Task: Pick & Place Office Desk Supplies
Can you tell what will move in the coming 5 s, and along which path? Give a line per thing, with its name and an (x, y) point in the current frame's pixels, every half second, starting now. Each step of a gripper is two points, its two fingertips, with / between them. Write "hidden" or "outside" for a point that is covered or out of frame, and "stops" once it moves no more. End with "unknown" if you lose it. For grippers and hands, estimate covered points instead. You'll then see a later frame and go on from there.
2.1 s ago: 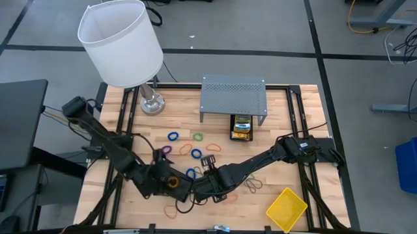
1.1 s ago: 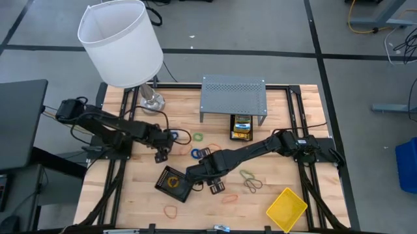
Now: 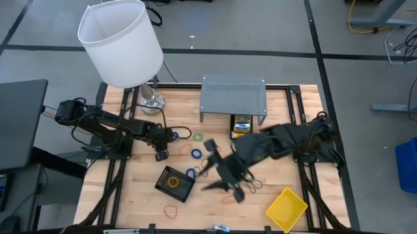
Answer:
blue hair tie: (173, 136) (173, 136) (175, 136) hidden hidden hidden hidden (172, 182) stops
robot's left gripper: (167, 145)/(167, 147) (167, 147)/(167, 148) (175, 143)/(175, 143) (172, 134)/(173, 140) (172, 136)/(173, 141) (176, 133)/(176, 134) (172, 170)/(171, 171) (174, 180)/(172, 187) (180, 170)/(177, 183) (193, 150)/(192, 161) (197, 151)/(195, 161)
robot's right gripper: (201, 192)/(194, 181) (197, 193)/(192, 183) (233, 168)/(231, 159) stops

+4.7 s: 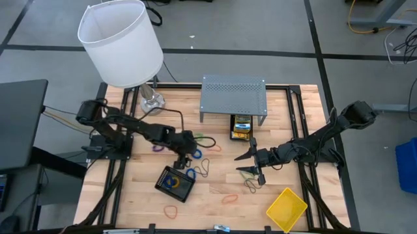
blue hair tie: (196, 153) hidden hidden (195, 170) (182, 180) (173, 181) (173, 179) stops
robot's left gripper: (194, 151)/(192, 161) (197, 151)/(195, 160) (197, 148)/(197, 148) (194, 175)/(194, 175) (178, 184)/(178, 185) (173, 180)/(171, 186) (178, 176)/(174, 187) (176, 153)/(175, 165) (161, 143)/(164, 152) (153, 144)/(157, 152) (155, 145)/(157, 152)

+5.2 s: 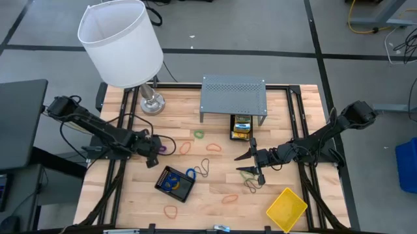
purple hair tie: (161, 148) (169, 145) (172, 161) (174, 180) (174, 185) (174, 187) stops
green hair tie: (199, 135) (199, 135) (199, 135) (199, 135) (199, 135) (199, 135) (199, 135) (199, 135) hidden hidden (203, 144)
robot's left gripper: (156, 148)/(156, 149) (165, 144)/(165, 144) (176, 164)/(176, 165) (170, 182)/(170, 183) (171, 180)/(169, 188) (178, 181)/(174, 193) (197, 150)/(196, 163) (197, 131)/(197, 142) (200, 132)/(198, 141) (198, 136)/(198, 137) (203, 142)/(203, 143)

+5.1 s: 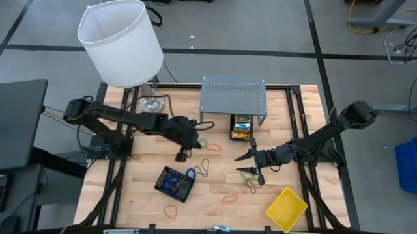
black mesh basket: (175, 184) (175, 184) (175, 184) (175, 184) (175, 184) (175, 184) (169, 180) (164, 176) stops
blue hair tie: (167, 186) (167, 186) hidden hidden (167, 186) (167, 186) hidden hidden hidden hidden (155, 179)
purple hair tie: (175, 189) (175, 189) (175, 189) (175, 189) (175, 189) (175, 189) (169, 185) (164, 181) hidden hidden (162, 180)
green hair tie: (203, 144) (199, 172) (184, 182) (173, 185) (171, 181) (171, 181) (166, 178) (161, 174) hidden hidden (156, 170)
robot's left gripper: (202, 147)/(202, 148) (200, 176)/(200, 177) (185, 186)/(185, 187) (172, 190)/(171, 191) (172, 183)/(169, 190) (172, 178)/(170, 187) (168, 178)/(168, 179) (158, 170)/(158, 170) (179, 175)/(178, 177) (194, 174)/(191, 184) (193, 175)/(190, 183)

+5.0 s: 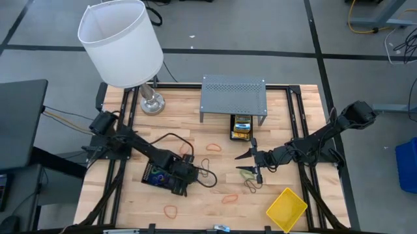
robot's left gripper: (193, 175)/(190, 183) (193, 172)/(192, 173) (196, 173)/(196, 174) (172, 170)/(172, 170) (163, 180)/(163, 181) (168, 182)/(167, 187) (178, 172)/(177, 186) (183, 169)/(182, 182) (184, 161)/(184, 174) stops
robot's right gripper: (236, 167)/(235, 159) (236, 167)/(235, 159) (236, 167)/(235, 159) (236, 167)/(235, 159) (236, 167)/(235, 159) (236, 167)/(235, 159) (236, 166)/(235, 157) (244, 176)/(243, 164) (249, 186)/(248, 176) stops

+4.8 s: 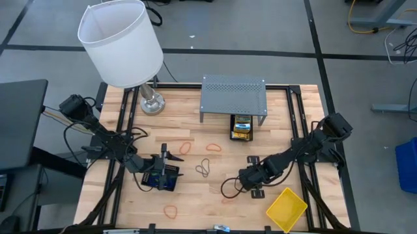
yellow plastic basket: (287, 209) (287, 209) (287, 209) (287, 209) (287, 209) (286, 209) (278, 205) (266, 200) stops
robot's right gripper: (249, 184)/(248, 177) (244, 180)/(243, 170) (243, 175)/(243, 170) (250, 174)/(250, 174) (272, 202)/(272, 202) (278, 216)/(278, 216) (263, 204)/(263, 204) (252, 193)/(252, 193) (253, 207)/(252, 198) (252, 195)/(251, 184) (262, 208)/(261, 197)

